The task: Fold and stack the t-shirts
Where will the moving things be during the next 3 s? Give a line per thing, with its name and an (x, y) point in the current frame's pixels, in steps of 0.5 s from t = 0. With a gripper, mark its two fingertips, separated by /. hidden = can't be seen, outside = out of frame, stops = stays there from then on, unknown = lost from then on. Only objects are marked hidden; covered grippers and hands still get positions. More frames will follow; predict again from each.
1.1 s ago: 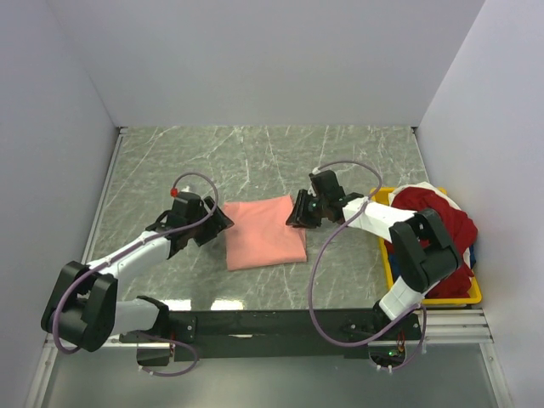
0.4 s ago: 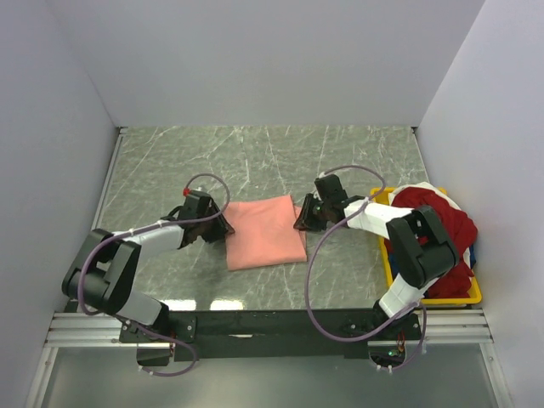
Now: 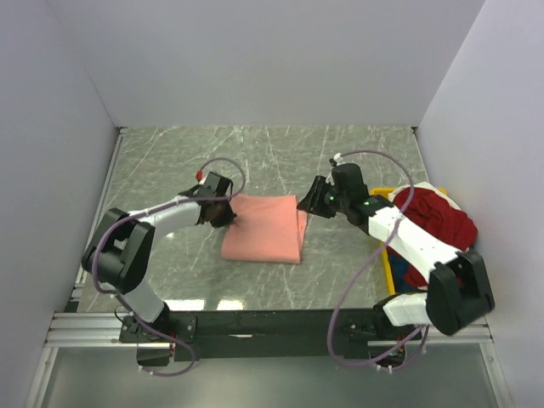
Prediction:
folded pink t-shirt: (264, 228) (218, 191) (177, 165) (162, 159) (155, 156) stops
robot's left gripper: (232, 221)/(232, 221) (189, 177)/(189, 177) (149, 157)/(149, 157) (132, 148)/(132, 148) (121, 149)/(134, 144) (117, 129)/(136, 120) (175, 149)/(193, 138)
robot's right gripper: (298, 206)/(305, 209) (310, 216)/(317, 218) (310, 233)/(317, 233) (310, 236)/(317, 237) (310, 236)/(317, 237) (311, 235)/(317, 236) (316, 231)/(323, 232)

